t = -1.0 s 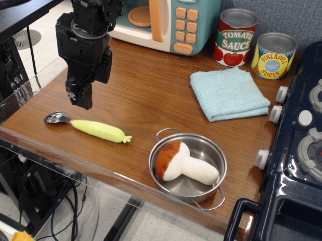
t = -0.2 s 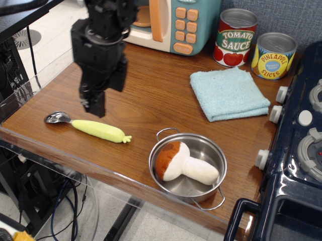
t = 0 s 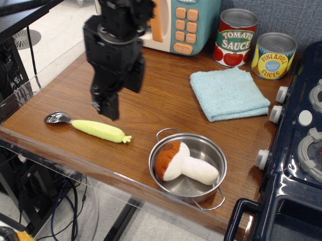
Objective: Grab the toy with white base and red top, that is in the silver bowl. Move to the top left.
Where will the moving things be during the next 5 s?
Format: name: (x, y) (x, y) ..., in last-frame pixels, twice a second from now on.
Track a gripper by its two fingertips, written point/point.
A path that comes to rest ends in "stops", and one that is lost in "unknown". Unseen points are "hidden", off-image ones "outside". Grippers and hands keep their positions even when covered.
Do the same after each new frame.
plush mushroom toy: (185, 164) (185, 164) (185, 164) (190, 165) (187, 162) (163, 112) (137, 64) (125, 51) (121, 52) stops
black robot gripper: (113, 118)/(134, 91) (141, 145)/(168, 118) (158, 166)/(187, 143) (167, 169)/(185, 152) (166, 165)/(180, 150) (141, 118)/(155, 103) (117, 71)/(131, 57) (107, 57)/(119, 44) (106, 57)/(116, 45) (105, 59)/(118, 46) (102, 60)/(119, 43)

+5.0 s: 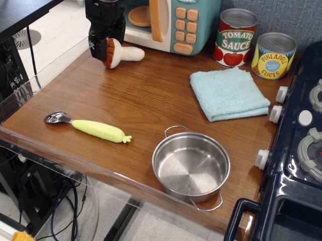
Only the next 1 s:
plush mushroom toy: (122, 54) (119, 52) (119, 47)
black robot gripper: (102, 60)/(119, 43) (98, 46)/(115, 29) (98, 38)/(115, 21)

